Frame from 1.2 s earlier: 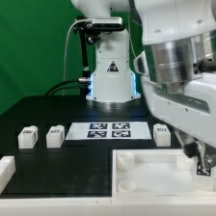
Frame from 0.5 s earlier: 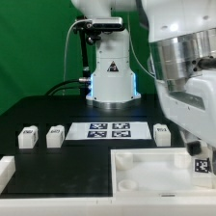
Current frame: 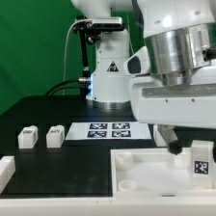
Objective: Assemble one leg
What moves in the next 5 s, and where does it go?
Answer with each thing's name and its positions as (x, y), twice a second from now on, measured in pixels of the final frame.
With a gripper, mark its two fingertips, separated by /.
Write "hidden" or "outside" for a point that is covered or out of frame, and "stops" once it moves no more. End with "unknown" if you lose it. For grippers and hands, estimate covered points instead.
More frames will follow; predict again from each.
white table leg with marker tags: (202, 165) (202, 165) (202, 165) (201, 165) (202, 166) (204, 168) stops
gripper: (178, 154)/outside (181, 157)/outside (184, 165)/outside (193, 166)/(210, 169) (193, 166)/(201, 173) (204, 168)/(205, 177) (192, 157)/(214, 174) (183, 161)/outside (181, 167)/outside (194, 165)/(214, 168) (200, 163)/(209, 171)

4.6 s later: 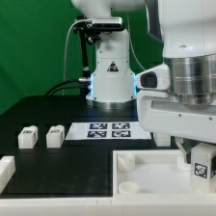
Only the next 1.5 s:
white square tabletop: (165, 174) (164, 172) (164, 170) (163, 169)
gripper: (195, 164)/(214, 168) (202, 163)/(207, 171) (204, 162)/(201, 171) (204, 160)/(201, 173)

